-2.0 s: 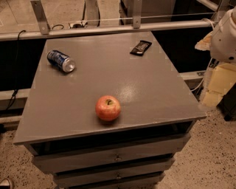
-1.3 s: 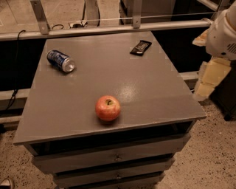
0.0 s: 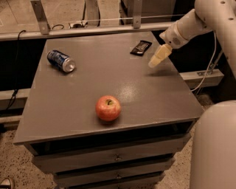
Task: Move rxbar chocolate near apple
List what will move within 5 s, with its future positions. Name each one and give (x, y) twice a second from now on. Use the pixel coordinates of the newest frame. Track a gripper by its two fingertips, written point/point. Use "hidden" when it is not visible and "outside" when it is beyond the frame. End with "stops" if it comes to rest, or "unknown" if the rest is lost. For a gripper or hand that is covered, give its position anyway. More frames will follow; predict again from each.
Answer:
black rxbar chocolate bar: (141, 48) (141, 48) (141, 48) (141, 48) (141, 48) (141, 47) (142, 45) (142, 45) (142, 44) (136, 45) (130, 46)
robot gripper with yellow fingers: (151, 65)/(160, 35) (144, 59)/(158, 33) (139, 54)/(156, 35) (136, 53)/(153, 38) (134, 52)/(150, 39) (134, 51)/(147, 40) (135, 49)/(145, 41) (138, 48)/(142, 42) (139, 47)/(142, 43) (143, 39)/(144, 37) (146, 32)/(146, 29)

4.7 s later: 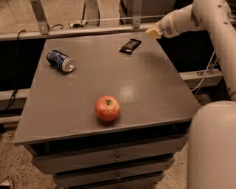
robot gripper with yellow fingers: (147, 33)/(147, 31) (145, 31)/(145, 29) (141, 36)/(144, 28) (135, 44)/(144, 29) (131, 50)/(143, 32) (127, 53)/(141, 35) (123, 52)/(138, 37) (121, 51)/(133, 40) (123, 49)/(129, 42) (125, 48)/(131, 41) (131, 49)/(137, 39)

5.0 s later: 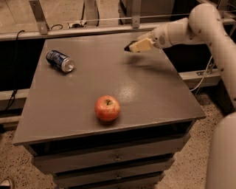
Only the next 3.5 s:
black rxbar chocolate bar: (134, 47) (140, 56) (143, 65) (144, 74) (142, 80) (139, 86) (139, 93) (139, 93)
robot gripper with yellow fingers: (131, 49)/(137, 39) (137, 58)/(142, 48) (141, 67)/(145, 57) (143, 76)/(145, 65) (141, 83)/(143, 71) (140, 88)/(142, 72) (145, 93)/(147, 68) (149, 90)/(153, 64)

